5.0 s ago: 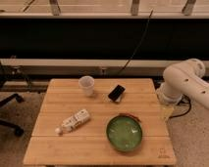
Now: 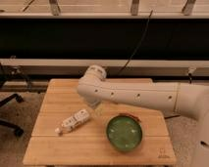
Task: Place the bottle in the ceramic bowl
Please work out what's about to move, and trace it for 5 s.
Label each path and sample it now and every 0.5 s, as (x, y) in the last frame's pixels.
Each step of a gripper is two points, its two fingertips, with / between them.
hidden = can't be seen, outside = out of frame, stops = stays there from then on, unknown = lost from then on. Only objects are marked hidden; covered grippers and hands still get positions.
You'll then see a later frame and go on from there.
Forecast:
robot's right gripper: (99, 117)/(82, 100) (92, 116)/(75, 101) (90, 117)/(72, 103) (88, 118)/(71, 105) (88, 119)/(70, 106) (88, 120)/(71, 107) (89, 121)/(72, 107) (89, 121)/(73, 108) (89, 122)/(73, 108) (89, 122)/(73, 108) (86, 119)/(77, 110)

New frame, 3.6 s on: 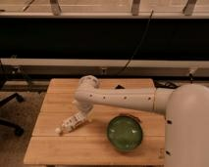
robot's right gripper: (89, 121)/(73, 108) (89, 122)/(73, 108) (89, 122)/(74, 108) (86, 118)/(78, 111) (89, 112)/(88, 111) (96, 110)/(95, 108) (93, 113)/(86, 106) (94, 117)/(76, 105) (91, 119)/(72, 109) (90, 121)/(70, 113) (90, 123)/(71, 115)

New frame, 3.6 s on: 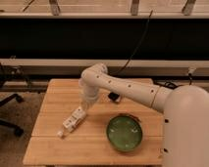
clear plastic bottle with white label: (73, 121) (73, 121) (73, 121) (73, 121) (74, 123) (77, 125) (85, 123) (93, 122) (103, 122) (106, 123) (109, 124)
robot's right gripper: (94, 117)/(75, 106) (91, 119)/(72, 110) (89, 121)/(70, 113) (89, 123)/(70, 116) (84, 122)/(74, 119) (81, 121)/(80, 120) (88, 118)/(87, 118) (98, 116)/(97, 115) (108, 118)/(107, 117) (115, 120)/(113, 119) (117, 121)/(115, 120)

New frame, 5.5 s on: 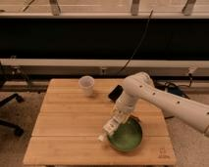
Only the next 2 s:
clear plastic bottle with white label: (112, 125) (113, 125) (114, 125) (116, 124) (118, 124)
robot's right gripper: (118, 121)/(115, 120) (121, 123)/(114, 118) (123, 123)/(114, 118) (130, 126)/(112, 113) (135, 126)/(116, 111)

